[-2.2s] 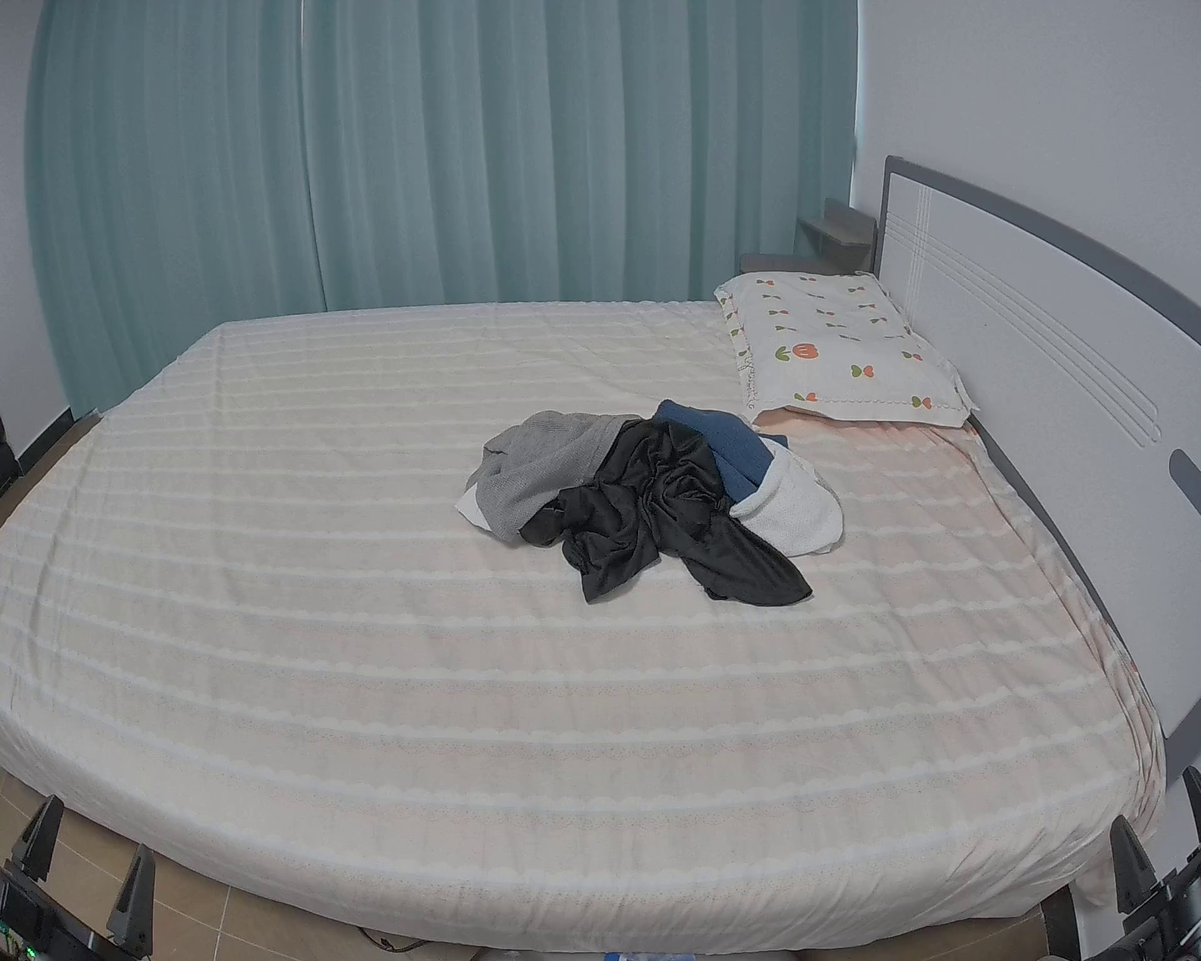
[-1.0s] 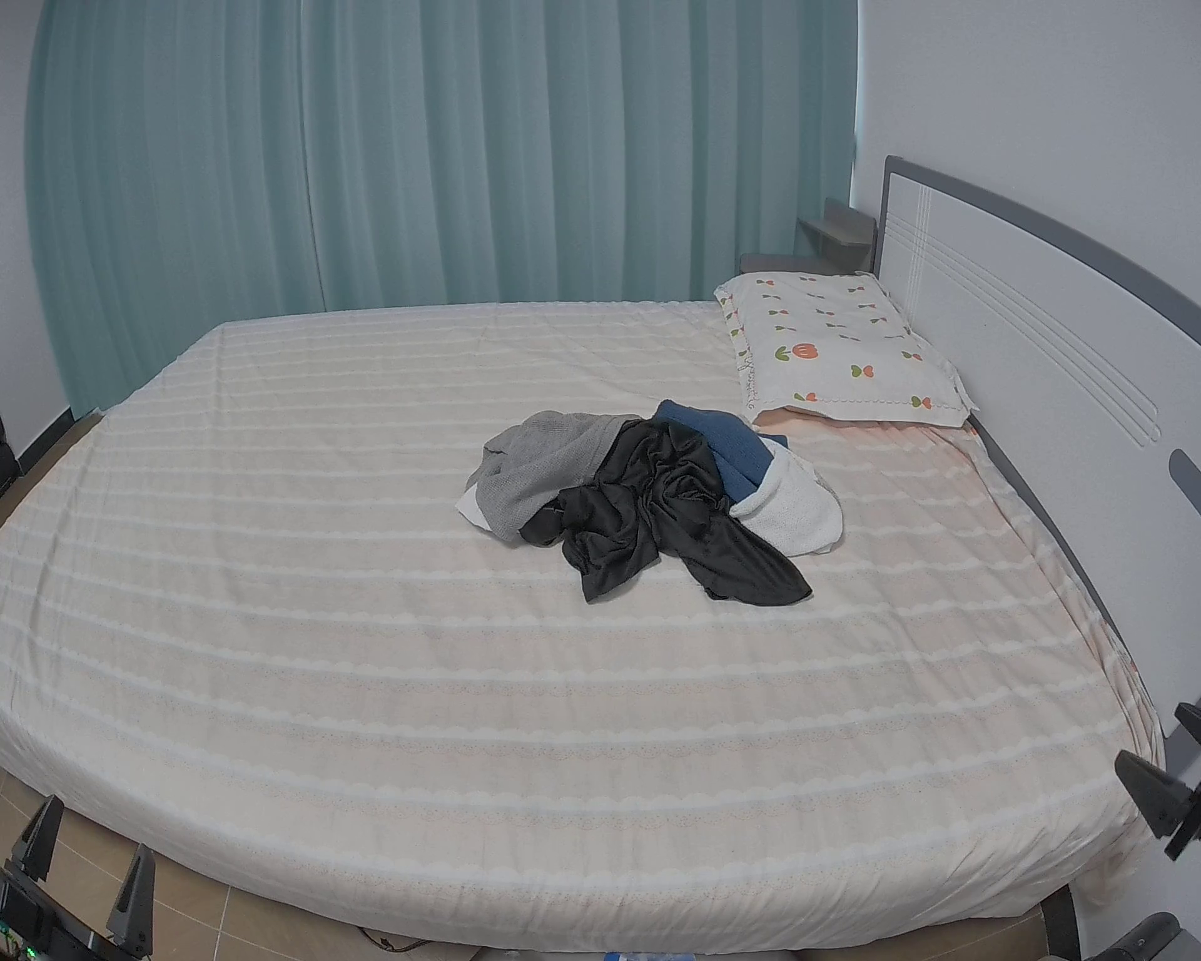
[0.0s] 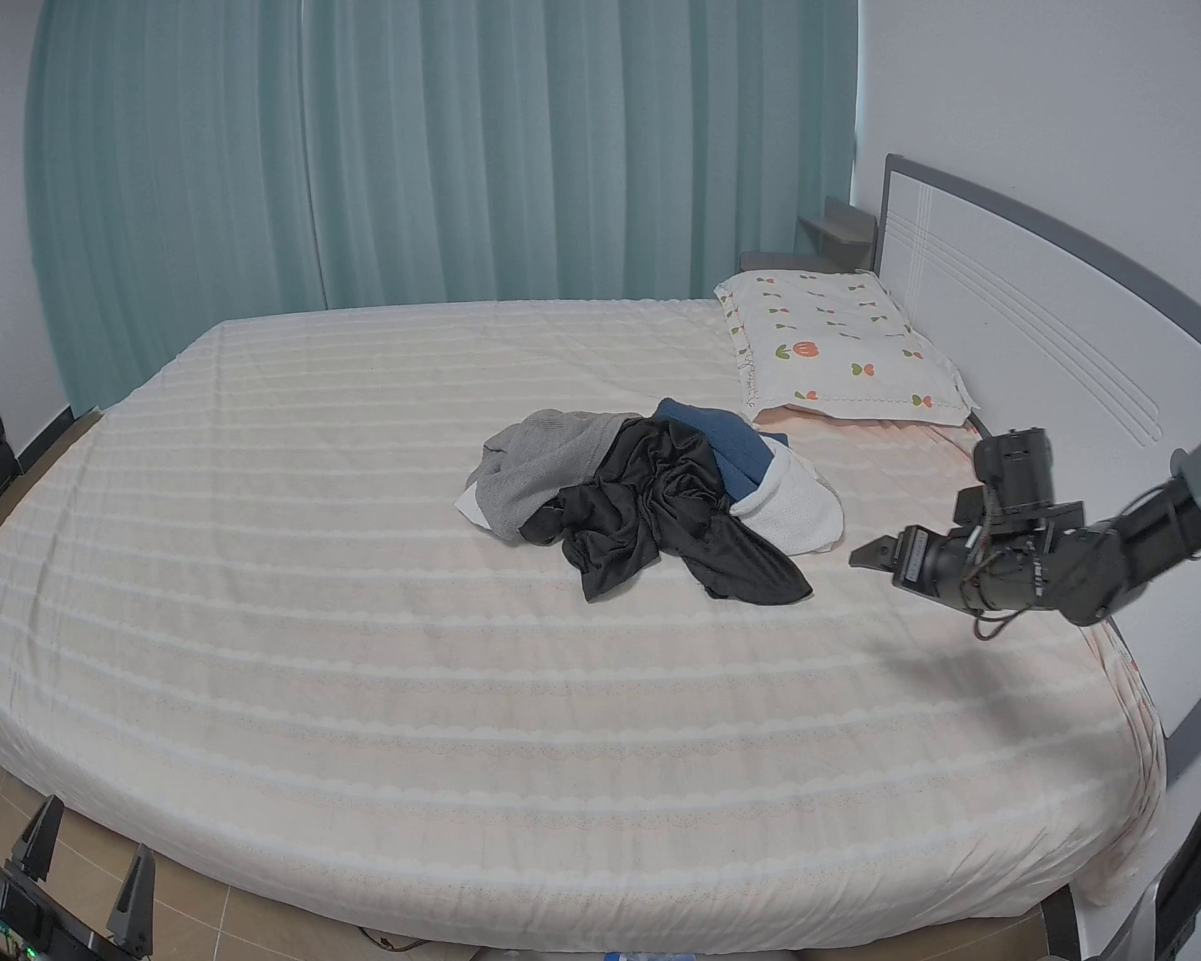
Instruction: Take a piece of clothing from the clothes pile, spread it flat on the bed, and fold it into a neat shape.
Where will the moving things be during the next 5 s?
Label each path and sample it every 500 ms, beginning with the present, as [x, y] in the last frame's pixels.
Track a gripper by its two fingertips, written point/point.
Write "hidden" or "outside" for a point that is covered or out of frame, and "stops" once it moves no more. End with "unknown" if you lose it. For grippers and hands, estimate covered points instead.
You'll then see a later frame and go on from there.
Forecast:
black T-shirt: [664, 514] [664, 514] [664, 514] [665, 514] [671, 515] [691, 516] [721, 516] [743, 516] [734, 509] [736, 490] [736, 482]
robot's left gripper: [61, 801]/[145, 848] [61, 801]/[145, 848] [61, 801]/[145, 848] [61, 801]/[145, 848] [61, 801]/[145, 848] [61, 801]/[145, 848] [61, 797]/[151, 853] [9, 739]/[87, 796] [94, 660]/[183, 714] [281, 627]/[377, 664] [485, 644]/[581, 672]
robot's right gripper: [849, 548]/[919, 577] [781, 554]/[847, 583] [743, 553]/[809, 578] [767, 571]/[776, 575] [786, 577]/[790, 579] [823, 565]/[827, 568] [872, 464]/[875, 468] [875, 381]/[877, 386] [842, 360]/[844, 364] [814, 288]/[817, 293] [796, 217]/[799, 223]

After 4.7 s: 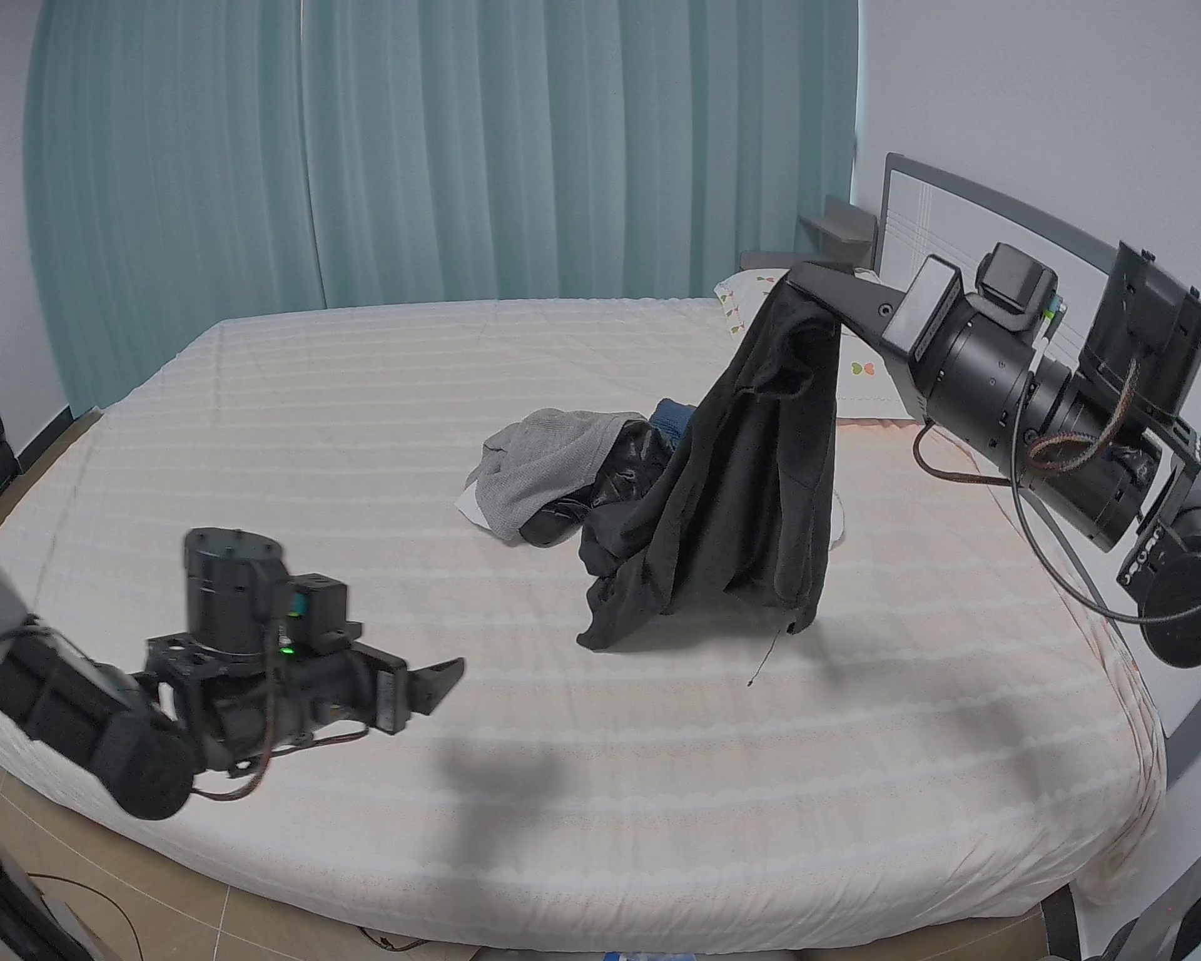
black T-shirt: [736, 484] [736, 480] [736, 505] [737, 530] [720, 542] [693, 598] [671, 632] [654, 631] [659, 629] [694, 631] [713, 629]
robot's left gripper: [377, 632]/[475, 667] [527, 659]/[621, 686] [549, 659]/[639, 682] [577, 657]/[582, 658] [525, 489]/[531, 487] [495, 520]/[500, 517] [496, 612]/[500, 607] [476, 611]/[479, 606] [461, 596]/[465, 592] [454, 585]/[457, 581] [442, 572]/[445, 567]
robot's right gripper: [805, 252]/[808, 258] [788, 207]/[792, 213] [784, 193]/[788, 200] [800, 245]/[804, 251] [807, 301]/[811, 306] [824, 418]/[829, 422] [810, 515]/[814, 518] [806, 522]/[810, 525] [820, 509]/[824, 512] [825, 476]/[830, 480] [830, 460]/[833, 464]

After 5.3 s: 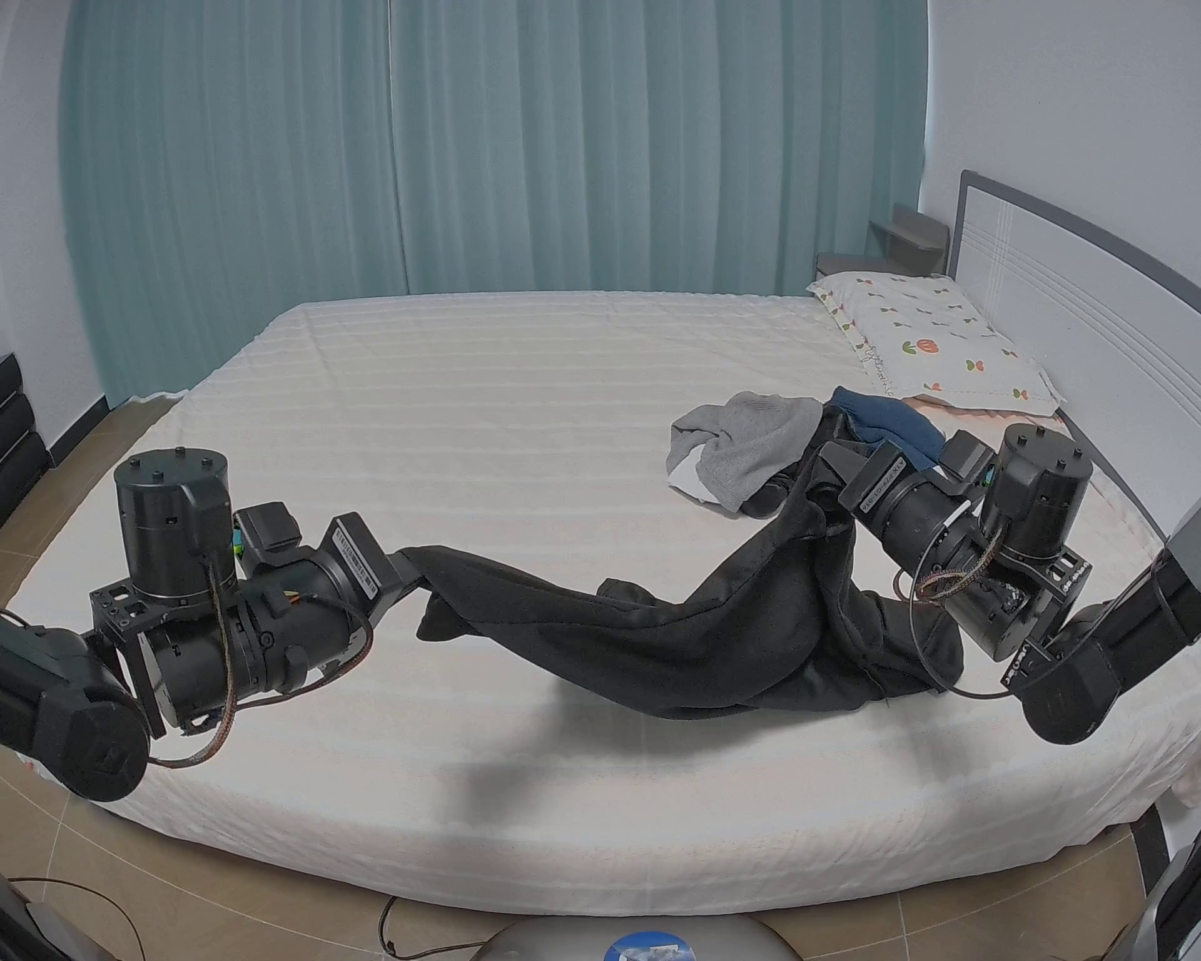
black T-shirt: [717, 625] [712, 625] [709, 626] [712, 629] [714, 612] [707, 561] [700, 509] [693, 515] [688, 594] [687, 649] [687, 676]
robot's left gripper: [432, 563]/[435, 559] [416, 547]/[419, 543] [408, 543]/[411, 538] [404, 564]/[408, 560] [387, 585]/[391, 581] [331, 499]/[335, 495] [357, 324]/[362, 318] [432, 352]/[437, 347] [475, 434]/[479, 431] [505, 505]/[508, 502] [437, 583]/[499, 529]
robot's right gripper: [832, 442]/[836, 446] [837, 430]/[841, 434] [841, 428]/[844, 432] [859, 433]/[863, 437] [913, 429]/[918, 432] [1022, 267]/[1025, 273] [1033, 65]/[1037, 72] [932, 161]/[937, 166] [868, 283]/[873, 286] [825, 407]/[839, 414] [838, 491]/[895, 523]

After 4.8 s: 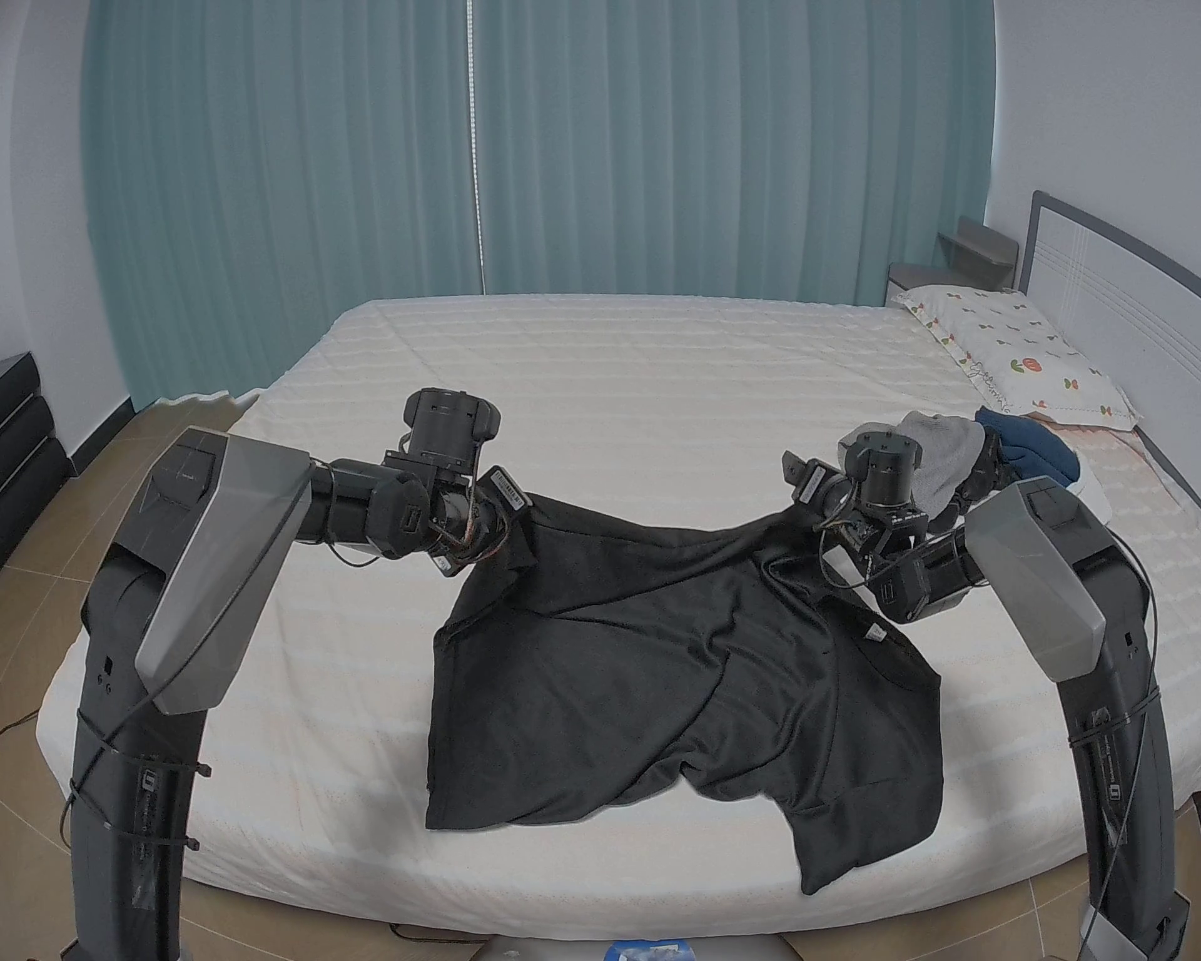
robot's left gripper: [470, 550]/[517, 509] [427, 608]/[489, 552] [414, 666]/[474, 607] [383, 665]/[426, 592] [369, 668]/[411, 595] [380, 683]/[424, 611] [386, 689]/[431, 617] [391, 693]/[436, 622] [397, 697]/[443, 626] stops
robot's right gripper: [803, 456]/[864, 487] [874, 515]/[925, 551] [879, 509]/[925, 554] [829, 531]/[877, 575] [852, 505]/[855, 507] [828, 483]/[837, 489] [829, 491]/[881, 525] [825, 538]/[888, 549] [805, 560]/[871, 559] [839, 576]/[843, 575] [883, 539]/[886, 540]

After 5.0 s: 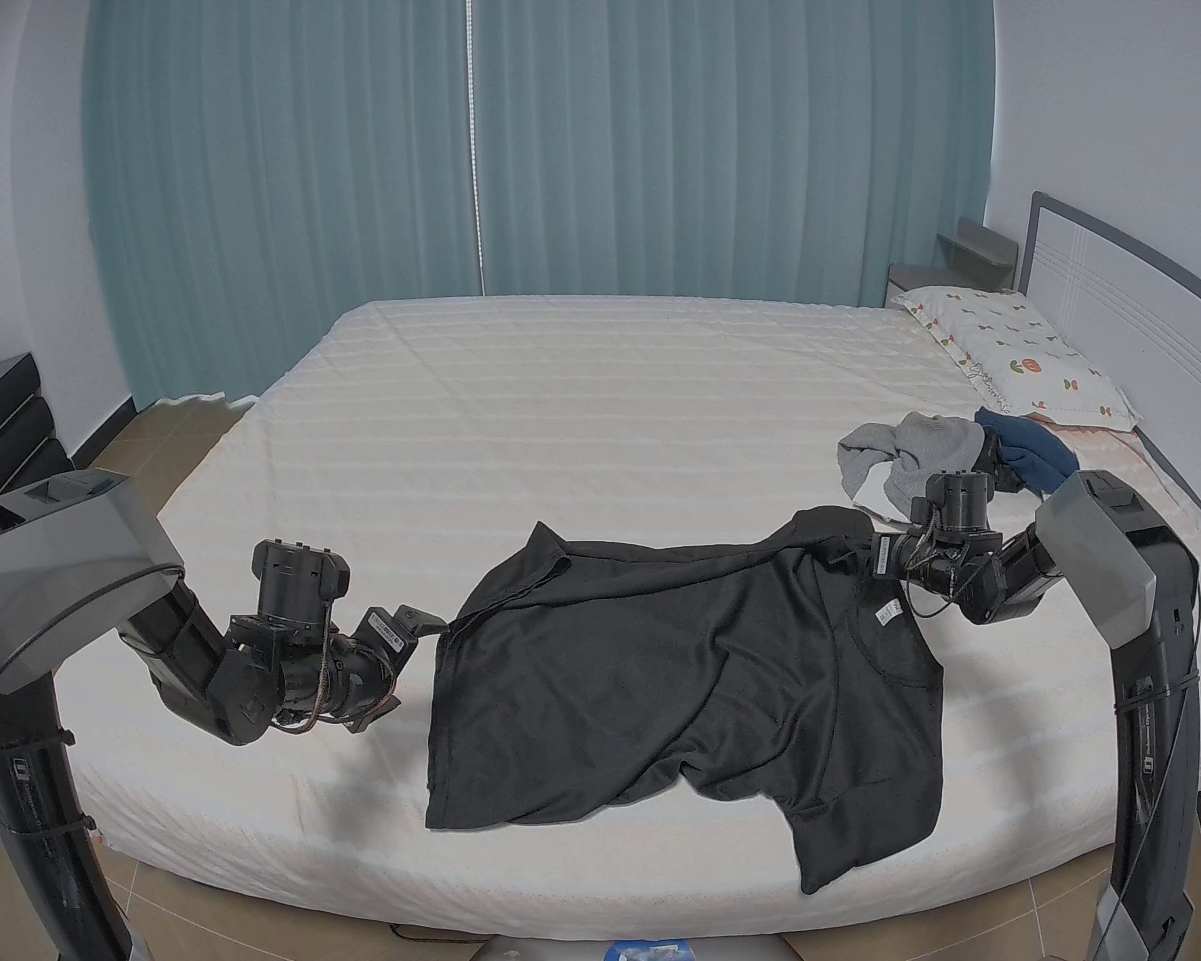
black T-shirt: [691, 672] [693, 671] [692, 663] [684, 646] [659, 638] [634, 630] [610, 637] stops
robot's left gripper: [398, 700]/[444, 629] [398, 700]/[444, 629] [396, 700]/[443, 629] [411, 698]/[462, 626] [429, 727]/[484, 656] [418, 730]/[479, 665] [358, 781]/[426, 728] [345, 789]/[409, 735] [344, 772]/[400, 716] [360, 744]/[364, 741] [320, 724]/[323, 721]
robot's right gripper: [883, 539]/[886, 540] [899, 537]/[914, 541] [889, 544]/[944, 574] [913, 590]/[961, 634] [914, 606]/[956, 652] [906, 622]/[949, 668] [891, 646]/[937, 689] [881, 658]/[929, 698] [867, 669]/[917, 707] [836, 705]/[890, 737] [781, 696]/[842, 722]

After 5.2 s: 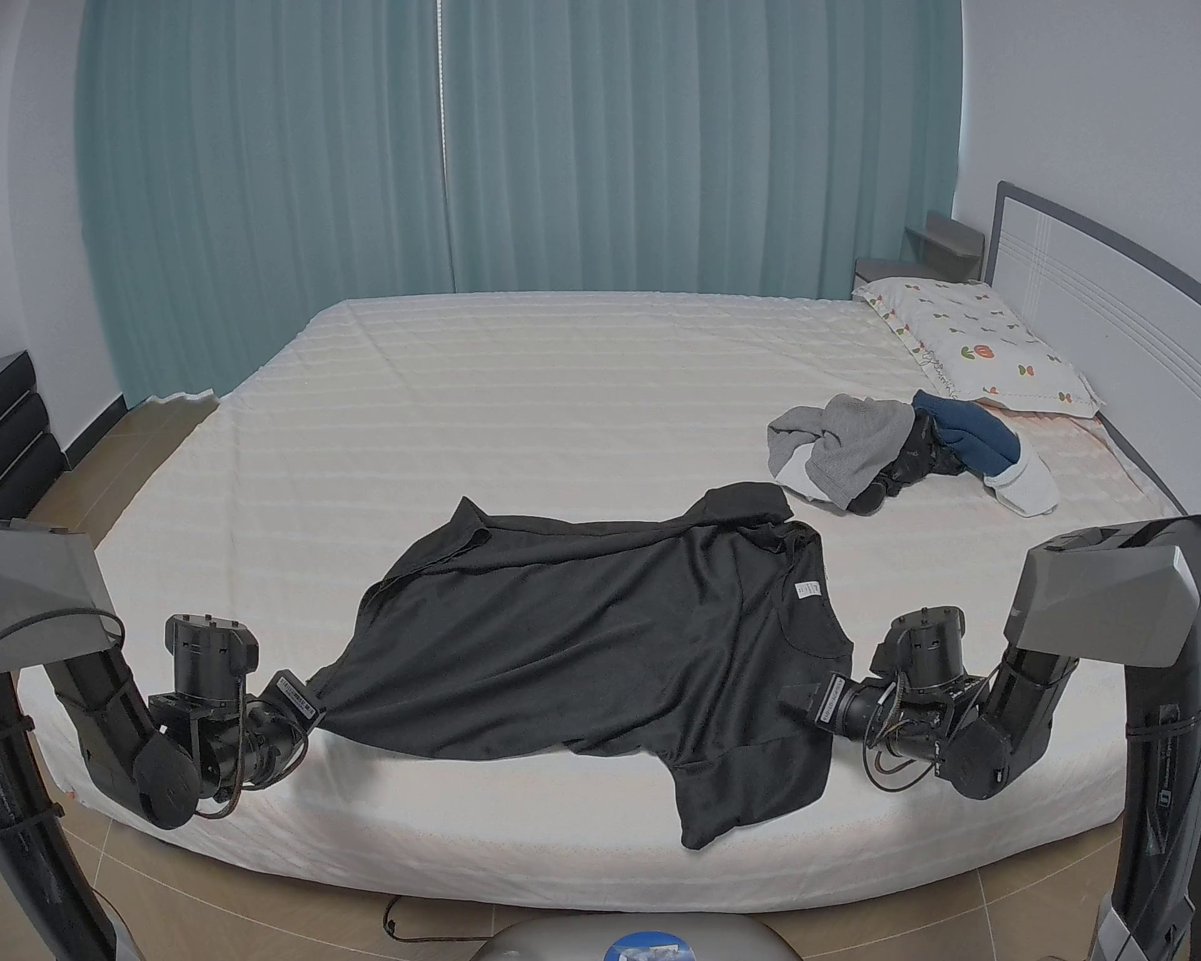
robot's left gripper: [311, 716]/[314, 713] [303, 697]/[306, 693] [290, 690]/[292, 687] [287, 690]/[289, 686] [287, 691]/[290, 687] [293, 704]/[295, 700] [286, 716]/[289, 712] [284, 739]/[288, 737] [290, 749]/[293, 747] stops
robot's right gripper: [789, 683]/[818, 696] [806, 626]/[809, 628] [784, 592]/[815, 613] [789, 625]/[845, 660] [765, 687]/[825, 706] [810, 709]/[813, 710] [860, 725]/[863, 726] [894, 752]/[897, 753] [865, 734]/[929, 749] [864, 714]/[928, 733] [852, 686]/[911, 716]

